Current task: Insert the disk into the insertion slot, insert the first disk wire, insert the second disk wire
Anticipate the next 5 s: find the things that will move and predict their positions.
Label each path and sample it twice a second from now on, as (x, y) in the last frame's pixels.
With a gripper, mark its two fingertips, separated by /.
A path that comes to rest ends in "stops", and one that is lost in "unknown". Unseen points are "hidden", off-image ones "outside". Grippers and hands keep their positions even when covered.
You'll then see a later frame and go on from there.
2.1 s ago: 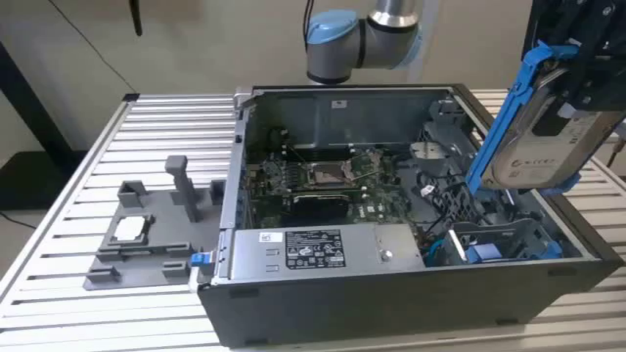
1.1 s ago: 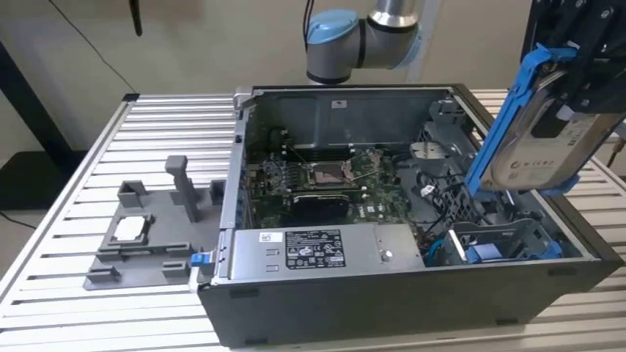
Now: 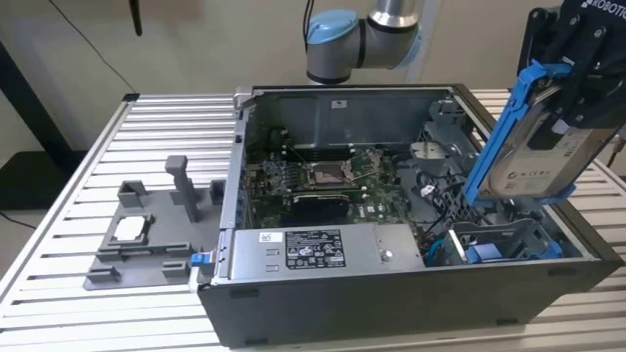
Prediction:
hard disk in blue caddy: (546, 141) (544, 146) (542, 153) (540, 158) (538, 162) (537, 164) (536, 167) (532, 174) (530, 179) (528, 183) (526, 187)
gripper: (523, 132)/(537, 147) (522, 138)/(536, 153) (521, 145)/(535, 160) (521, 150)/(534, 165) (519, 154)/(532, 169) (518, 155)/(532, 170) (517, 157)/(530, 172) (514, 163)/(526, 178) (510, 168)/(522, 183) (509, 169)/(520, 185) (510, 174)/(522, 189)

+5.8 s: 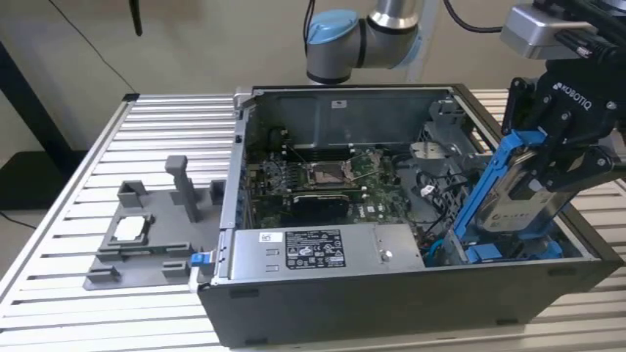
hard disk in blue caddy: (523, 195) (522, 198) (520, 202) (513, 218) (506, 233) (499, 248) (492, 263) stops
gripper: (506, 181)/(517, 197) (504, 185)/(515, 201) (503, 188)/(514, 204) (500, 194)/(511, 209) (497, 199)/(508, 215) (494, 204)/(505, 219) (494, 197)/(509, 219) (499, 191)/(516, 216) (508, 188)/(526, 213) (510, 180)/(528, 205) (509, 171)/(527, 193)

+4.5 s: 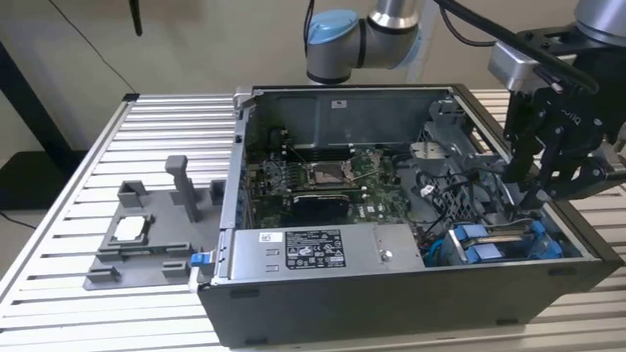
gripper: (510, 180)/(528, 205) (509, 171)/(527, 193) (510, 171)/(529, 194) (514, 171)/(534, 193) (514, 171)/(534, 194) (517, 178)/(532, 193) (522, 183)/(528, 189) (525, 188)/(530, 194) (526, 193)/(532, 199) (528, 197)/(533, 203) (526, 200)/(532, 206)

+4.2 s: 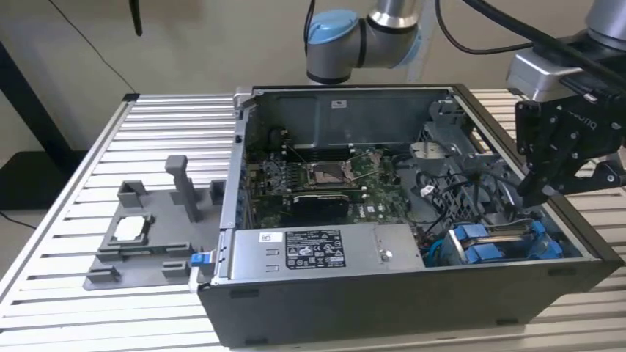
gripper: (527, 195)/(532, 201) (527, 199)/(533, 205) (526, 200)/(532, 207) (526, 201)/(532, 207) (524, 201)/(530, 207) (520, 204)/(525, 210) (520, 208)/(526, 215) (520, 212)/(526, 218) (520, 214)/(525, 220) stops

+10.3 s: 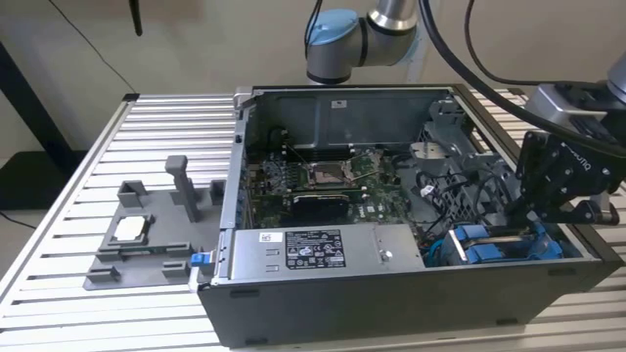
gripper: (513, 217)/(516, 224) (513, 218)/(516, 224) (512, 218)/(516, 224) (511, 220)/(515, 226) (511, 219)/(515, 226) (516, 208)/(523, 220) (515, 203)/(522, 215) (511, 197)/(518, 208) (507, 191)/(514, 202) (503, 185)/(509, 196) (500, 179)/(506, 190)

